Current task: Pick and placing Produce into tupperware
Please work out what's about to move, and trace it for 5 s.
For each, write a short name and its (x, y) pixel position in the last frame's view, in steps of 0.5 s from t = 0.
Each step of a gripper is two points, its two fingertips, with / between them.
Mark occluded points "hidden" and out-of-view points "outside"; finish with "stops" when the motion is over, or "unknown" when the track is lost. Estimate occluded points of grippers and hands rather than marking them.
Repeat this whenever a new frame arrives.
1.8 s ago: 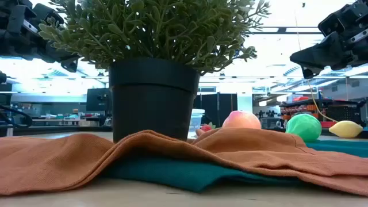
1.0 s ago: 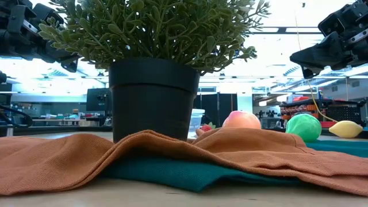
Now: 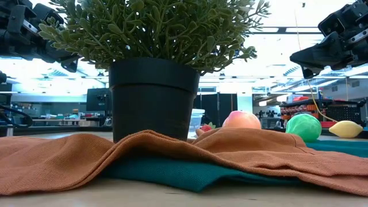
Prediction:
robot's left gripper: (98, 49)/(97, 47) (98, 48)/(97, 47) (98, 48)/(97, 47) (98, 49)/(97, 48) (98, 55)/(97, 54) (98, 56)/(98, 55) (99, 55)/(99, 55) (99, 55)/(99, 54) (101, 56)/(101, 56) (103, 57)/(103, 56) (101, 39)/(101, 34)
robot's right gripper: (292, 59)/(292, 59) (292, 59)/(292, 59) (292, 59)/(292, 59) (292, 59)/(292, 59) (292, 59)/(292, 59) (292, 59)/(292, 59) (292, 59)/(292, 59) (288, 60)/(288, 60) (283, 63)/(283, 63) (281, 62)/(281, 62) (279, 51)/(279, 52)

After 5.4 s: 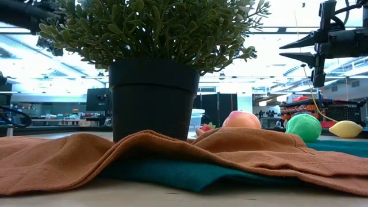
robot's left gripper: (102, 42)/(105, 37) (99, 87)/(102, 86) (118, 97)/(119, 97) (118, 108)/(119, 110) (116, 118)/(121, 120) (122, 121)/(130, 123) (124, 129)/(131, 133) (130, 129)/(133, 133) (128, 132)/(130, 134) stops
robot's right gripper: (279, 51)/(279, 53) (279, 53)/(279, 55) (278, 56)/(279, 58) (278, 57)/(278, 59) (278, 57)/(278, 59) (278, 57)/(278, 59) (278, 57)/(278, 59) (278, 59)/(278, 61) stops

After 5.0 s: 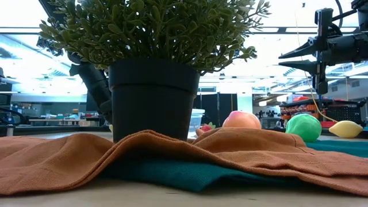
yellow toy banana: (120, 129) (113, 125) hidden hidden hidden hidden hidden hidden hidden hidden hidden
robot's left gripper: (128, 133)/(130, 134) (123, 128)/(126, 127) (124, 101)/(129, 96) (157, 56)/(161, 45) (177, 44)/(181, 35) (173, 72)/(179, 65) (164, 93)/(172, 87) (160, 105)/(166, 103) (157, 114)/(162, 115) (157, 121)/(161, 123) (160, 123)/(163, 124)

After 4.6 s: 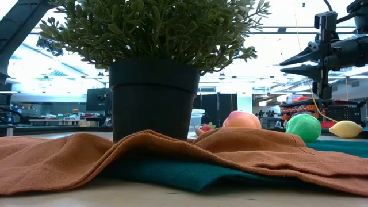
robot's left gripper: (157, 123)/(161, 124) (161, 123)/(165, 124) (182, 91)/(188, 90) (216, 60)/(222, 51) (243, 27)/(249, 14) (245, 23)/(251, 10) (245, 19)/(250, 5) outside outside outside outside
robot's right gripper: (280, 66)/(280, 69) (280, 66)/(280, 68) (280, 64)/(280, 66) (279, 45)/(278, 48) (289, 19)/(289, 21) (334, 13)/(334, 15) (332, 50)/(332, 52) (324, 71)/(325, 74) (320, 88)/(323, 89) (314, 83)/(319, 83) (311, 91)/(317, 91)

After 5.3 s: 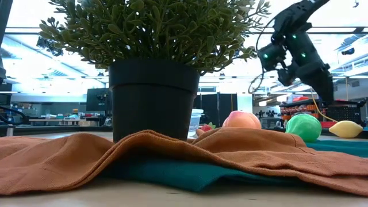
yellow toy lemon: (346, 129) (346, 129) (346, 129) (346, 129) (346, 129) (346, 129) (338, 126) (302, 110) (266, 94) (237, 81) hidden
robot's left gripper: (200, 1)/outside (200, 1)/outside (200, 1)/outside (200, 1)/outside (200, 1)/outside (200, 1)/outside (200, 1)/outside (200, 1)/outside (200, 2)/outside outside outside
robot's right gripper: (330, 103)/(333, 103) (336, 112)/(340, 111) (339, 118)/(343, 116) (333, 123)/(339, 121) (338, 127)/(345, 125) (345, 132)/(350, 129) (347, 131)/(350, 130) (334, 125)/(337, 124) (292, 103)/(297, 107) (221, 74)/(226, 81) (192, 64)/(194, 72)

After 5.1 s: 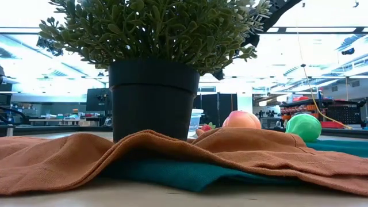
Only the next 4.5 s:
robot's right gripper: (188, 62)/(190, 70) (179, 79)/(182, 85) (168, 90)/(171, 95) (165, 103)/(167, 107) (163, 110)/(165, 113) (166, 120)/(168, 122) (169, 121)/(172, 123) (169, 121)/(172, 123) (169, 100)/(172, 103) (193, 78)/(195, 82)

